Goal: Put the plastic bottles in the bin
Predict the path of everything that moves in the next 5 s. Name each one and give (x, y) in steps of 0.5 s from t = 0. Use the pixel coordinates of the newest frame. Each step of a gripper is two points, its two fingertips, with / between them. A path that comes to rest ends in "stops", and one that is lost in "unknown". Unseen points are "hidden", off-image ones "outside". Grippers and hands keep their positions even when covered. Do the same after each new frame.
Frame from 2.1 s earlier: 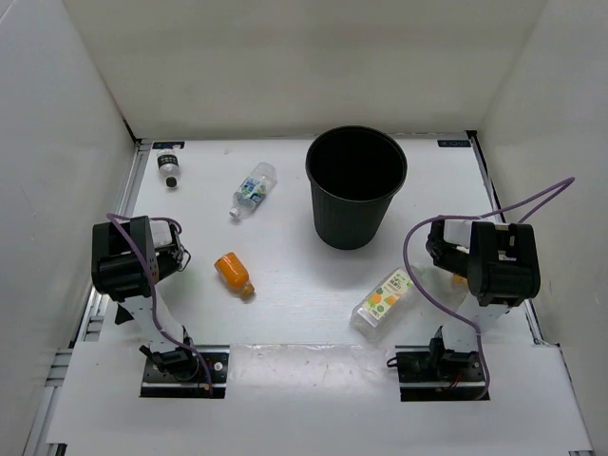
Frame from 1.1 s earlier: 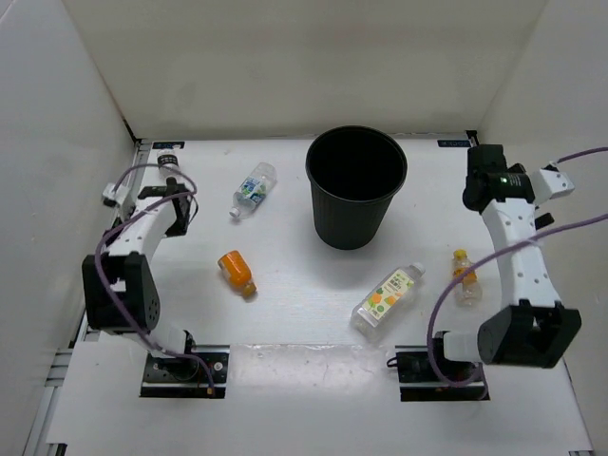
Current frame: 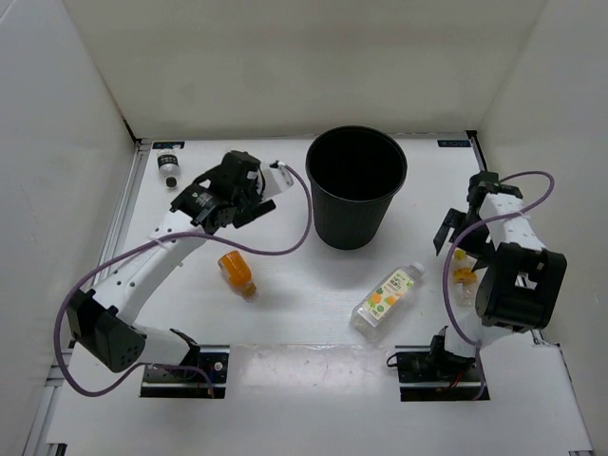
small yellow-capped bottle: (465, 278) (451, 277) (470, 196) (394, 105) (345, 179) (351, 187) hidden hidden hidden hidden hidden
orange bottle: (236, 274) (236, 274) (236, 274) (236, 274) (238, 274) (239, 273) (241, 268) (239, 227) (240, 142) hidden (356, 193)
robot's left gripper: (225, 176)/(242, 207) (206, 171)/(233, 192) (198, 193)/(226, 212) (205, 237)/(229, 257) (210, 251)/(234, 270) (218, 261)/(244, 275) (222, 272)/(246, 283) (232, 250)/(250, 262) (258, 86)/(283, 104) (345, 153)/(359, 176) (337, 142)/(359, 168)
robot's right gripper: (439, 255)/(472, 270) (440, 276)/(461, 284) (458, 200)/(479, 210) (379, 102)/(404, 103) (331, 164)/(360, 160) (338, 155)/(370, 152) (342, 158)/(375, 154) (352, 157)/(386, 155) (422, 163)/(456, 180) (420, 233)/(446, 257) (395, 267)/(422, 290)

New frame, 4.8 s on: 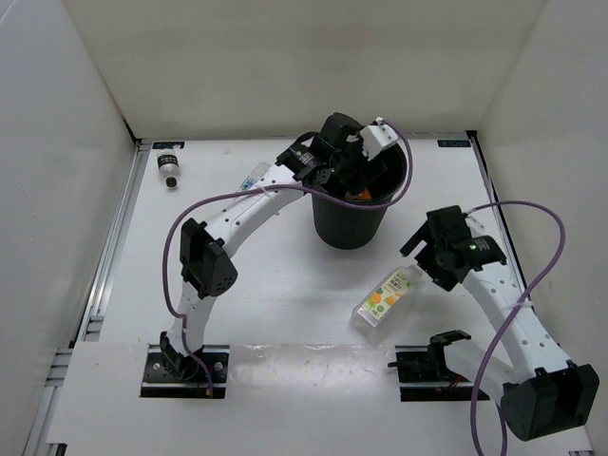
large clear bottle with fruit label: (387, 298) (385, 301) (395, 289) (417, 202) (379, 158) (366, 176) (370, 180) stops
clear bottle with blue label: (253, 190) (253, 190) (253, 190) (253, 190) (253, 190) (253, 190) (253, 191) (251, 192) (245, 154) (316, 120) (335, 159)
robot's left gripper: (347, 153)/(365, 180) (311, 127)/(338, 152) (228, 131)/(261, 145) (191, 186)/(221, 196) (184, 203)/(214, 213) (202, 185)/(231, 197) (248, 165)/(270, 182) (253, 175)/(268, 186) (243, 132)/(261, 141) (320, 56)/(344, 70) (358, 134)/(382, 155)
robot's right gripper: (406, 255)/(433, 278) (384, 274)/(412, 294) (387, 279)/(412, 296) (463, 131)/(495, 153) (374, 115)/(409, 119) (345, 149)/(382, 145) (383, 124)/(427, 124) (390, 140)/(434, 141) (403, 146)/(446, 152) (414, 171)/(455, 182) (423, 179)/(463, 192)

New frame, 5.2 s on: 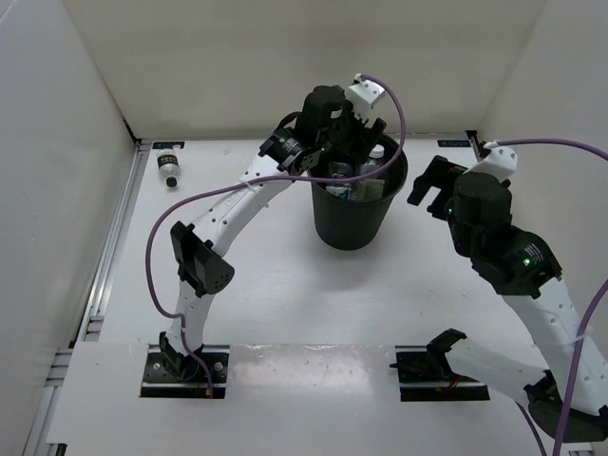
small bottle with black label: (168, 167) hidden hidden hidden hidden (215, 134) (307, 72) (365, 159) (342, 181) stops
robot's left gripper: (349, 121)/(376, 142) (182, 90)/(215, 94) (164, 157)/(189, 157) (148, 165)/(174, 162) (152, 180)/(177, 173) (163, 175)/(176, 173) (270, 70)/(287, 77) (349, 166)/(362, 180) (325, 130)/(353, 153) (150, 147)/(185, 147) (149, 244)/(181, 242)
robot's right gripper: (417, 179)/(457, 192) (427, 164)/(466, 181) (407, 155)/(445, 168) (396, 153)/(434, 164) (391, 149)/(430, 159) (394, 151)/(433, 160) (429, 187)/(467, 206) (435, 211)/(470, 233) (435, 215)/(471, 235) (433, 232)/(465, 254) (437, 246)/(466, 271)

